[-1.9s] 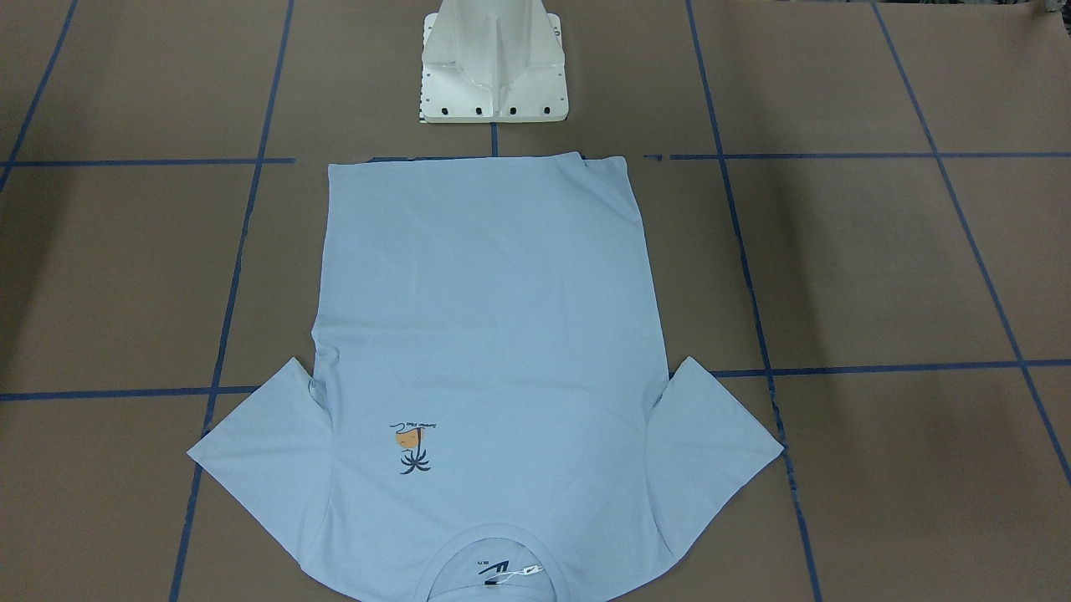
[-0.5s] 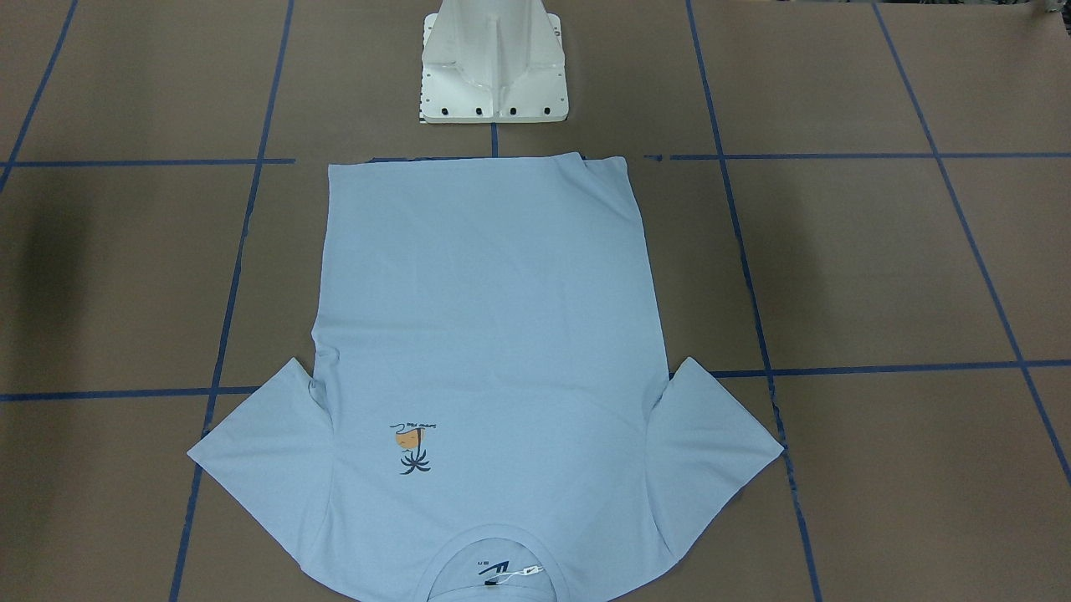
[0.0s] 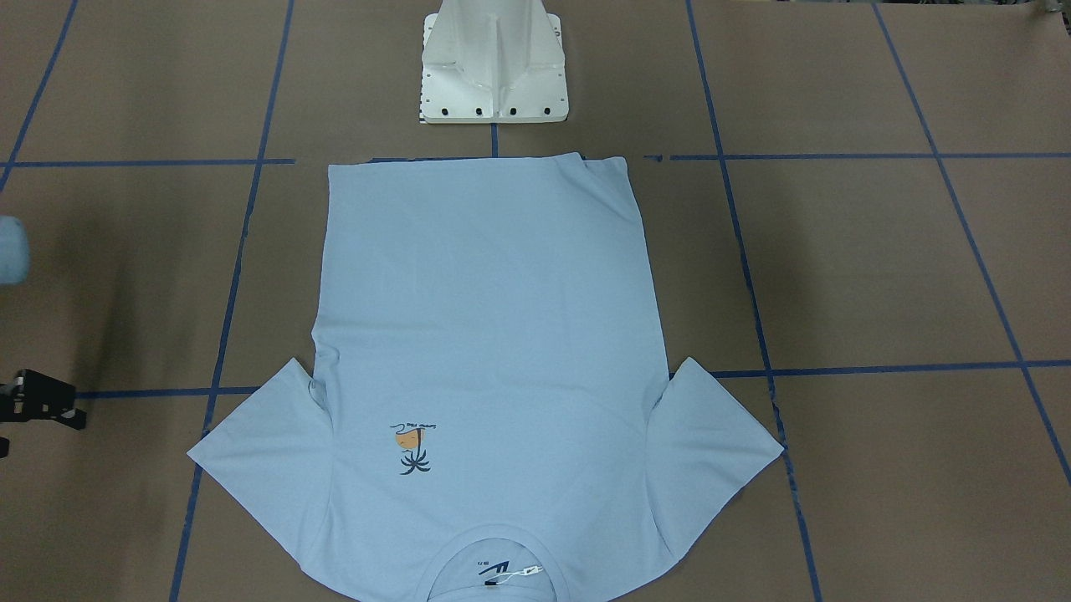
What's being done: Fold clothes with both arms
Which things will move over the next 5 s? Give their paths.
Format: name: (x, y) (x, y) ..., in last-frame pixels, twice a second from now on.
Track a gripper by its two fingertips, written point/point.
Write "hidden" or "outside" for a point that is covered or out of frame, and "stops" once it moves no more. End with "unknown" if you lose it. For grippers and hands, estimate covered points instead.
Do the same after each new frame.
robot's left gripper: outside outside outside outside outside outside outside outside outside outside/(1068, 380) (952, 427)/(878, 415)
robot's right gripper: (82, 422)/(12, 447) (189, 427)/(122, 449) (231, 427)/(166, 447) (232, 439)/(173, 456) (219, 446)/(191, 454) (215, 452)/(213, 453) (278, 442)/(277, 443) (394, 460)/(393, 460) (423, 491)/(411, 495) (447, 474)/(383, 491) (391, 430)/(315, 433)

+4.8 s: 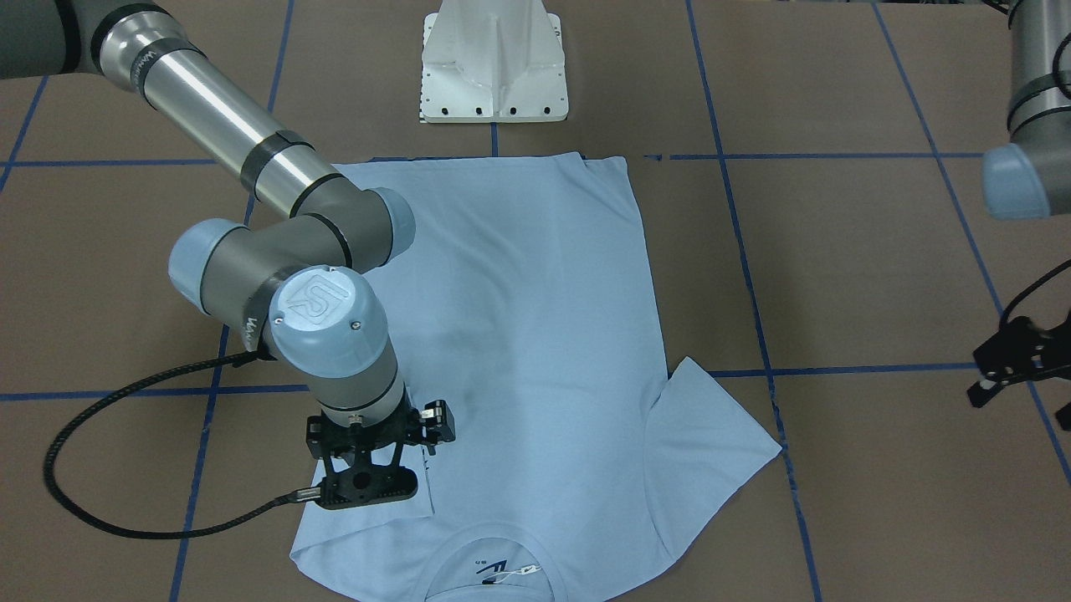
robot's left gripper: (1069, 423)/(986, 399) (859, 431)/(791, 427) (800, 443)/(741, 443) (790, 441)/(733, 441) (784, 444)/(735, 444) (766, 451)/(742, 451) (737, 458)/(735, 458) (630, 466)/(628, 466) (568, 468)/(565, 469) (586, 464)/(534, 469) (613, 407)/(550, 405)
robot's right gripper: (433, 452)/(361, 463) (330, 405)/(253, 403) (283, 374)/(206, 370) (285, 372)/(209, 368) (286, 372)/(210, 369) (285, 373)/(209, 369) (281, 373)/(205, 369) (280, 372)/(205, 368) (280, 373)/(205, 368) (285, 370)/(210, 366) (311, 325)/(245, 325)

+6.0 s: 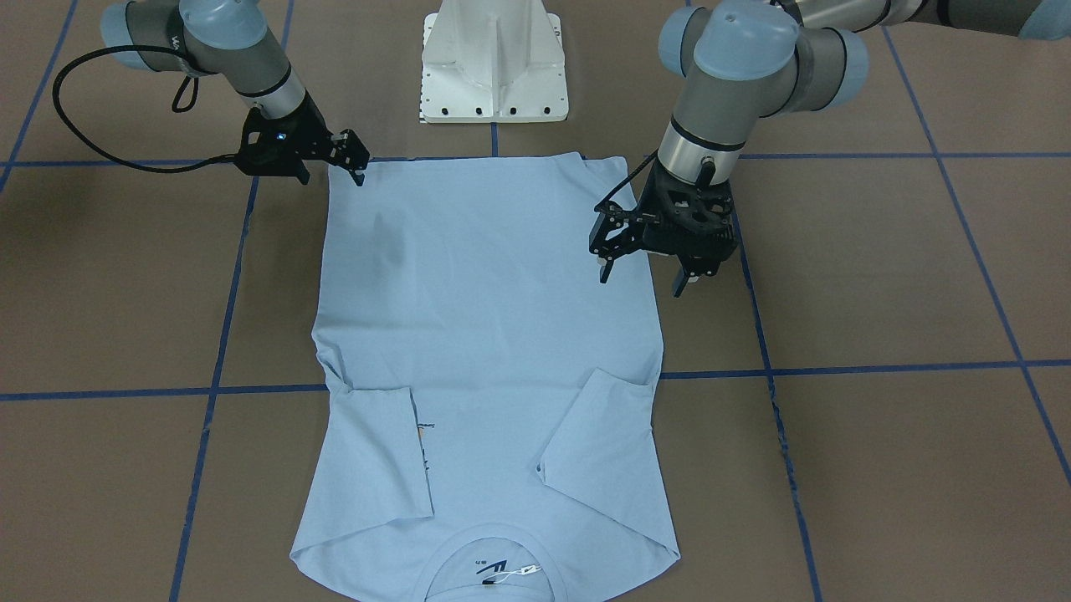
robot's left gripper: (672, 294)/(606, 281) (673, 291)/(607, 278) (675, 291)/(608, 277) (675, 291)/(609, 278) (675, 289)/(609, 278) (666, 234)/(609, 231) (648, 181)/(598, 185) (641, 167)/(595, 173) stops
robot's right gripper: (361, 183)/(311, 182) (358, 175)/(308, 174) (357, 175)/(314, 174) (346, 174)/(333, 174) (344, 171)/(343, 171) stops

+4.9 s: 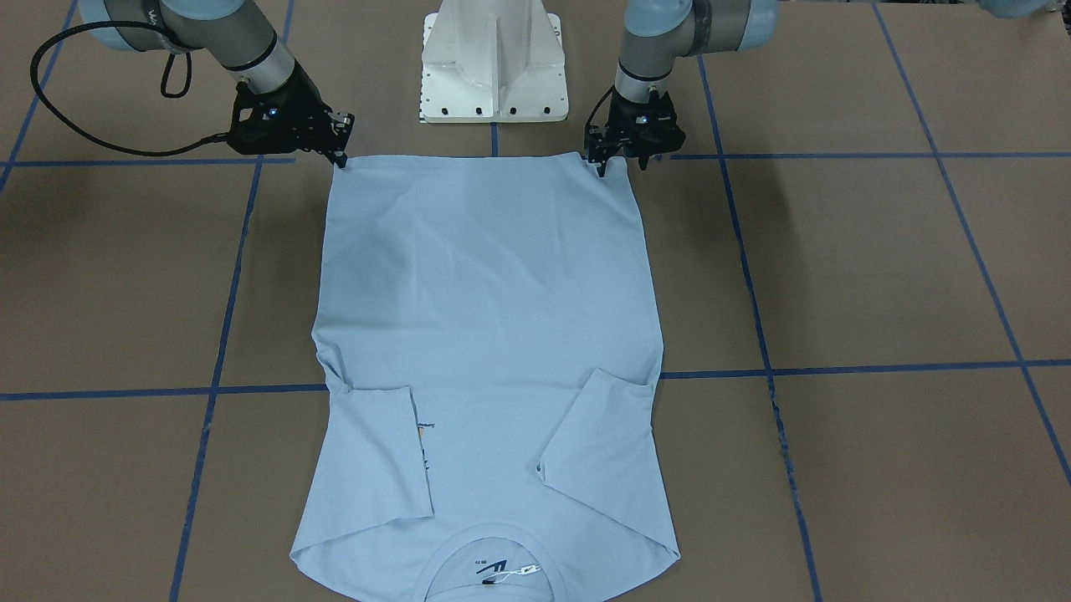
light blue T-shirt: (487, 386) (487, 385) (487, 367) (486, 341) (485, 314) (487, 303) (490, 301) (494, 327) (497, 351) (496, 358) (496, 366)
robot's left gripper: (640, 170)/(602, 176) (633, 172)/(608, 175) (619, 171)/(616, 172) (621, 152)/(620, 152) (614, 101)/(613, 101) (601, 45)/(600, 45) (607, 76)/(606, 76) (645, 175)/(643, 175) (669, 275)/(667, 275) (692, 360)/(691, 360) (703, 381)/(701, 381)
robot's right gripper: (344, 164)/(343, 164) (342, 165)/(341, 165) (337, 166)/(336, 166) (328, 164)/(327, 164) (297, 121)/(295, 121) (292, 71)/(291, 71) (293, 126)/(291, 127) (287, 245)/(286, 245) (292, 356)/(291, 356) (314, 439)/(313, 438) (316, 469)/(315, 469)

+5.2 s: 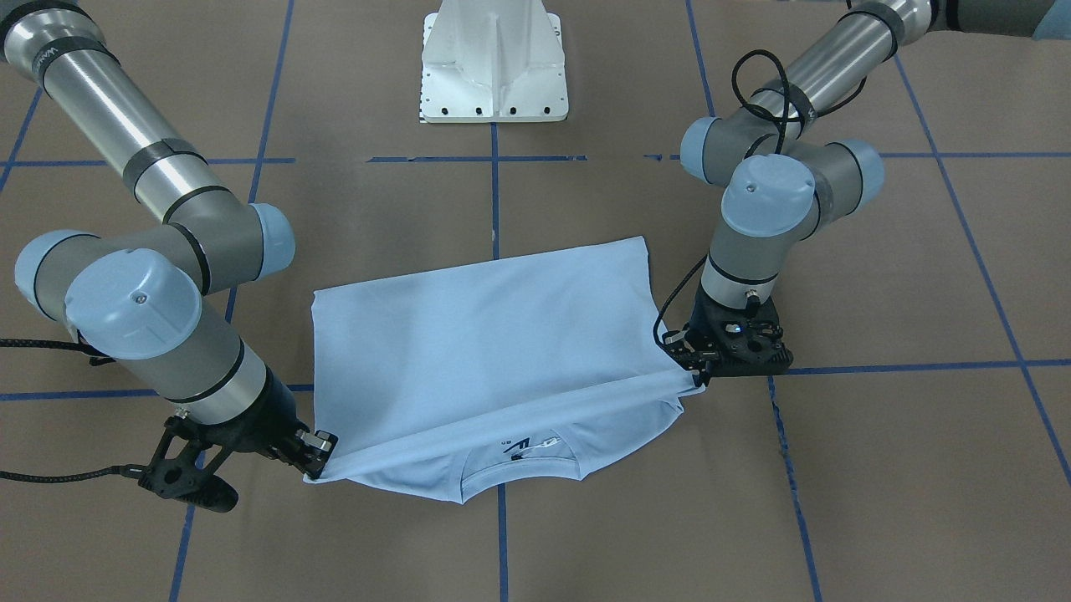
light blue T-shirt: (495, 368) (497, 368) (497, 369) (497, 370) (497, 371) (497, 371) (497, 371) (497, 371) (497, 371) (489, 364) (476, 351)
robot's left gripper: (700, 383)/(699, 383) (706, 391)/(705, 391) (712, 397)/(710, 397) (707, 397)/(703, 397) (725, 393)/(678, 394) (730, 388)/(667, 390) (725, 386)/(662, 387) stops
robot's right gripper: (318, 470)/(317, 470) (331, 465)/(330, 464) (332, 464)/(331, 463) (333, 462)/(332, 462) (347, 463)/(327, 459) (363, 434)/(305, 427) (355, 342)/(299, 339) (359, 298)/(304, 295) (356, 300)/(307, 297) (337, 302)/(328, 302) (323, 274)/(321, 274)

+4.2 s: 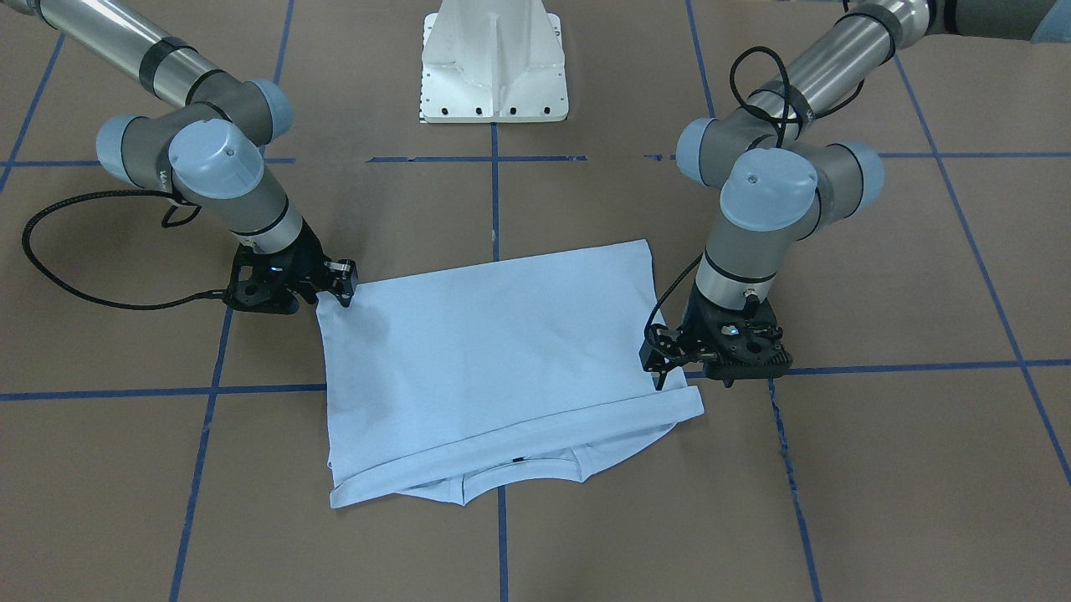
light blue T-shirt: (497, 371) (484, 358) (471, 345) (438, 303) (388, 239) (385, 234) (385, 234) (385, 234) (388, 237) (396, 245) (404, 253)
robot's left gripper: (723, 384)/(659, 386) (722, 383)/(658, 385) (721, 383)/(658, 384) (713, 375)/(651, 377) (695, 362)/(633, 362) (636, 288)/(581, 292) (588, 214)/(545, 226) (579, 206)/(541, 220) (575, 207)/(544, 219) (559, 214)/(558, 215) (571, 240)/(569, 240)
robot's right gripper: (350, 302)/(313, 299) (332, 300)/(331, 300) (309, 227)/(307, 227) (303, 111)/(302, 111) (320, 88)/(293, 91) (321, 129)/(269, 133) (289, 177)/(236, 178) (290, 192)/(237, 192) stops

